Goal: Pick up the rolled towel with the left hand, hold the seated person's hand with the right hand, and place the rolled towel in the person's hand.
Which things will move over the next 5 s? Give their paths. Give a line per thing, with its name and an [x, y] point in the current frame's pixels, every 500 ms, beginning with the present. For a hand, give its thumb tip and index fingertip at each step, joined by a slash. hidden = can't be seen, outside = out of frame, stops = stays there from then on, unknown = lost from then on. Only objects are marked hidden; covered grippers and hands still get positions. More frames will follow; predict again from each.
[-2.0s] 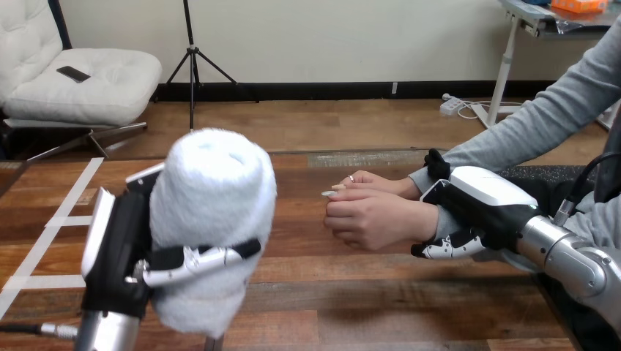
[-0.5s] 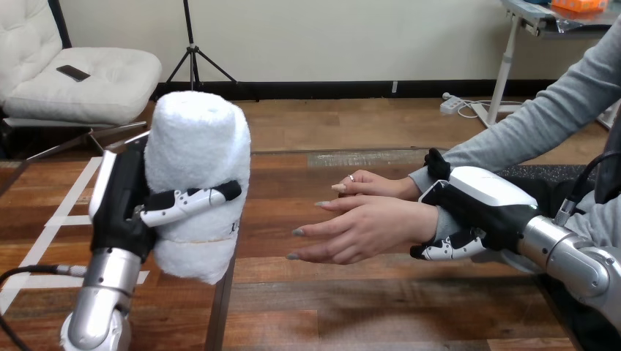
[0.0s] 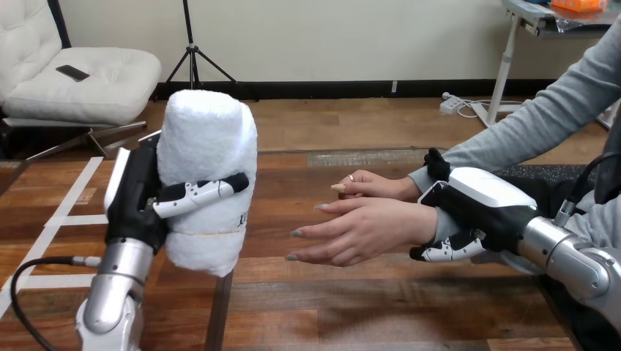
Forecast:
rolled white towel: [208, 181] [215, 178] [232, 175] [246, 169] [257, 162] [265, 160] [277, 161] [283, 162] [289, 164] [295, 166] [298, 168]
left robot hand: [246, 180]/[196, 128] [253, 174]/[206, 126] [269, 169]/[223, 124] [283, 160]/[238, 118] [294, 153]/[249, 111] [303, 151]/[257, 110] [313, 152]/[269, 112] [320, 153]/[274, 114] [327, 154]/[280, 117] [332, 156]/[285, 120] [336, 159]/[289, 124]
right robot hand: [409, 254]/[417, 207] [411, 258]/[418, 209] [410, 259]/[418, 210] [409, 255]/[416, 206] [408, 252]/[414, 203] [404, 246]/[410, 198] [399, 243]/[407, 194] stops
human hand on the left: [315, 207]/[291, 233] [316, 211]/[291, 237] [315, 211]/[289, 238] [315, 201]/[286, 233] [314, 193]/[283, 227] [311, 186]/[278, 221] [313, 185]/[273, 213] [316, 188]/[274, 215] [319, 190]/[276, 217] [322, 192]/[279, 219] [325, 193]/[285, 222]

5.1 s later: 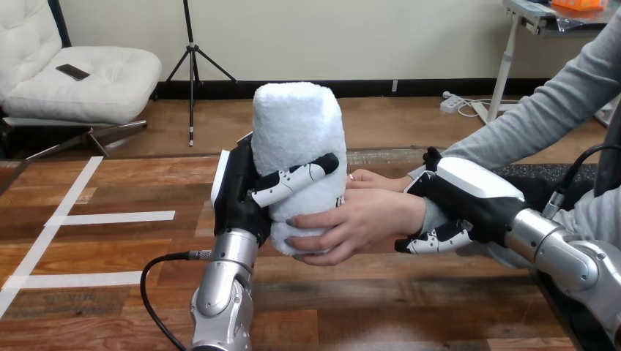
rolled white towel: [299, 169] [302, 169] [303, 169] [303, 169] [303, 170] [303, 170] [303, 168] [300, 165] [301, 160] stops
left robot hand: [337, 160]/[290, 124] [340, 162]/[292, 124] [342, 163]/[294, 124] [342, 163]/[294, 124] [342, 164]/[294, 125] [341, 165]/[294, 127] [332, 159]/[288, 124] [304, 145]/[273, 114] [260, 135]/[259, 106] [220, 139]/[243, 100] [203, 151]/[233, 104]
human hand on the left: [326, 193]/[286, 222] [328, 193]/[290, 222] [329, 193]/[292, 222] [329, 193]/[291, 222] [329, 194]/[291, 223] [329, 194]/[291, 224] [329, 193]/[291, 223] [328, 191]/[291, 220] [328, 187]/[291, 212] [328, 185]/[290, 207] [327, 185]/[288, 208]

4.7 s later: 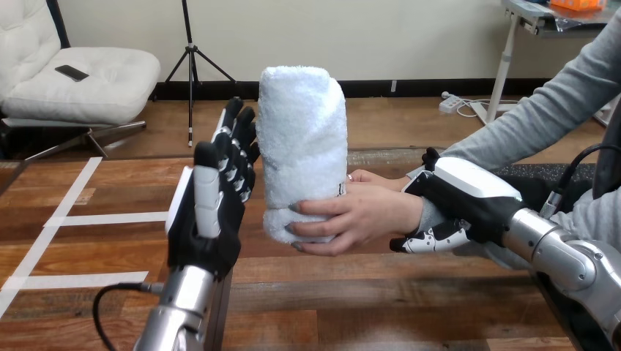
rolled white towel: [304, 155] [302, 157] [298, 160] [294, 163] [292, 167] [293, 171] [294, 177] [296, 182] [302, 182] [307, 179] [314, 176]
left robot hand: [206, 143]/[236, 98] [201, 156]/[232, 109] [194, 161]/[229, 113] [188, 167]/[227, 117] [185, 171]/[225, 121] [185, 170]/[223, 117] [181, 182]/[218, 125] [171, 198]/[211, 134] [165, 211]/[209, 139] [164, 217]/[207, 142] [165, 218]/[208, 141]
right robot hand: [390, 245]/[401, 195] [386, 243]/[398, 193] [380, 245]/[388, 191] [374, 246]/[378, 189] [370, 240]/[371, 189] [370, 238]/[370, 190] [379, 227]/[378, 179] [401, 201]/[391, 149] [423, 188]/[396, 125] [447, 202]/[396, 123] [471, 212]/[396, 129]
human hand on the left: [328, 184]/[289, 207] [326, 185]/[287, 209] [324, 186]/[285, 213] [322, 188]/[283, 216] [321, 190]/[284, 220] [322, 193]/[286, 223] [323, 197]/[288, 228] [325, 201]/[291, 232] [330, 201]/[296, 233] [334, 199]/[299, 230] [339, 196]/[303, 227]
human hand on the right: [336, 184]/[344, 193] [335, 184]/[343, 193] [335, 184]/[343, 193] [335, 184]/[343, 193] [335, 184]/[343, 193] [337, 185]/[344, 193] [337, 186]/[345, 194] [338, 187]/[346, 194] [341, 187]/[349, 195] [344, 187]/[352, 195] [348, 187]/[355, 195]

